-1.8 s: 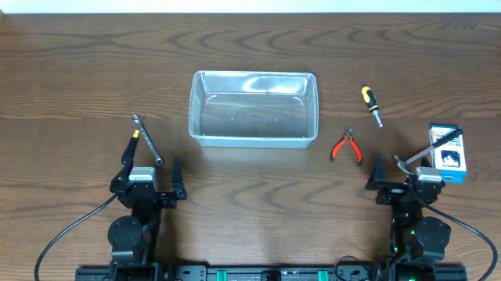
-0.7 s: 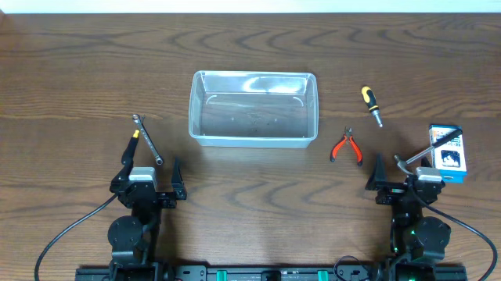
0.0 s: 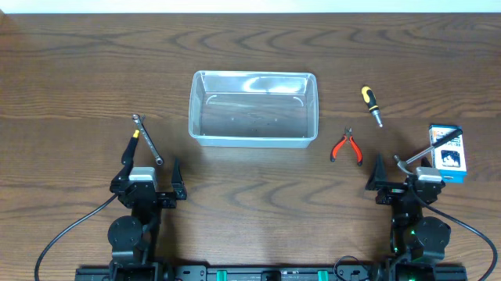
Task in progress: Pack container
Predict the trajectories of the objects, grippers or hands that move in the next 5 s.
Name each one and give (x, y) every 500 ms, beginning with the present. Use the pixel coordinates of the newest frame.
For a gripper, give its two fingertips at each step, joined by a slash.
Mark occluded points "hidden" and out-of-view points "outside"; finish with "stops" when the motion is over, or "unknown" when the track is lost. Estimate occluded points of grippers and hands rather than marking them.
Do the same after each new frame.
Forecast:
robot's right gripper: (378, 155)/(421, 158) (378, 155)/(421, 158) (378, 155)/(421, 158) (378, 155)/(421, 158) (378, 155)/(421, 158) (378, 155)/(421, 158) (378, 155)/(421, 158) (378, 155)/(421, 158) (378, 155)/(421, 158) (378, 155)/(421, 158) (372, 160)/(411, 166)

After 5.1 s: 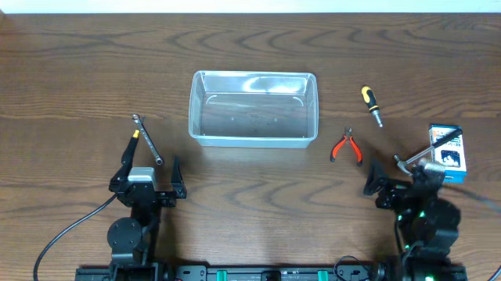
robot's left gripper: (133, 155)/(175, 156) (135, 157)/(175, 156) (133, 169)/(174, 166) stops
robot's right gripper: (373, 159)/(412, 166) (377, 143)/(420, 151) (377, 135)/(420, 136) (380, 113)/(417, 99) (368, 111)/(398, 93) (359, 111)/(389, 94) (363, 106)/(395, 93) (362, 111)/(393, 99) (359, 116)/(390, 104) (356, 116)/(386, 104) (358, 116)/(382, 106)

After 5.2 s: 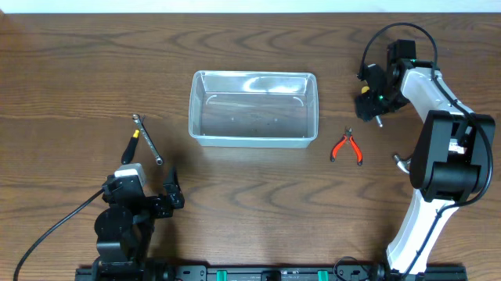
stubby yellow and black screwdriver: (372, 105) (370, 106) (369, 106) (365, 91) (322, 79) (265, 106) (264, 124) (263, 129) stops
robot's right gripper: (359, 115)/(380, 107) (363, 113)/(375, 108) (366, 112)/(373, 109) (364, 108)/(370, 106) (306, 80)/(310, 72) (261, 111)/(261, 104) (266, 129)/(267, 122) (266, 140)/(269, 110) (335, 52)/(380, 33) (373, 100)/(423, 97) (355, 151)/(396, 139)

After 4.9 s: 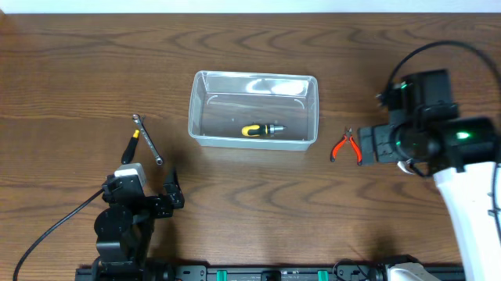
red-handled pliers: (347, 147) (347, 147) (347, 147) (347, 147) (347, 147) (347, 147) (348, 146) (350, 145) (315, 115) (281, 84) (278, 119)
robot's right gripper: (360, 144)/(405, 135) (348, 154)/(382, 141) (345, 157)/(375, 142) (345, 149)/(374, 132) (343, 154)/(372, 139) (350, 151)/(365, 143) (355, 149)/(360, 147) (357, 148)/(358, 147) (362, 96)/(364, 95) (284, 82)/(285, 81) (280, 117)/(281, 116)

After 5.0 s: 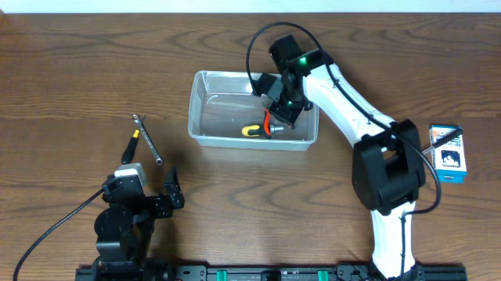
robot's right gripper: (280, 117)/(281, 116) (277, 131)/(290, 111) (317, 61)/(362, 50) (410, 93)/(448, 122) (410, 124)/(437, 156) (407, 131)/(431, 162) (406, 132)/(428, 162) (404, 137)/(427, 165) (404, 137)/(426, 165) (405, 140)/(424, 164) (411, 148)/(418, 158)

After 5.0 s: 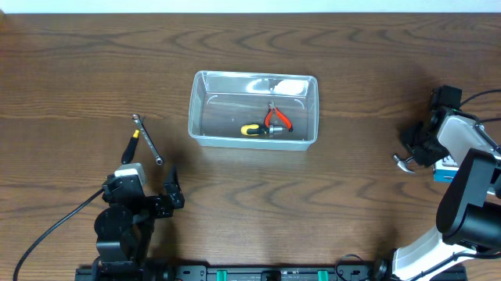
small hammer with black grip: (427, 148) (424, 146) (413, 116) (380, 86) (268, 87) (257, 122) (261, 124) stops
robot's right gripper: (411, 148)/(418, 158) (414, 152)/(415, 154) (414, 151)/(415, 152) (363, 76)/(365, 76) (277, 99)/(278, 97) (267, 127)/(267, 126) (267, 142)/(274, 110) (329, 58)/(370, 35) (427, 68)/(472, 87) (465, 127)/outside (452, 151)/(498, 175)

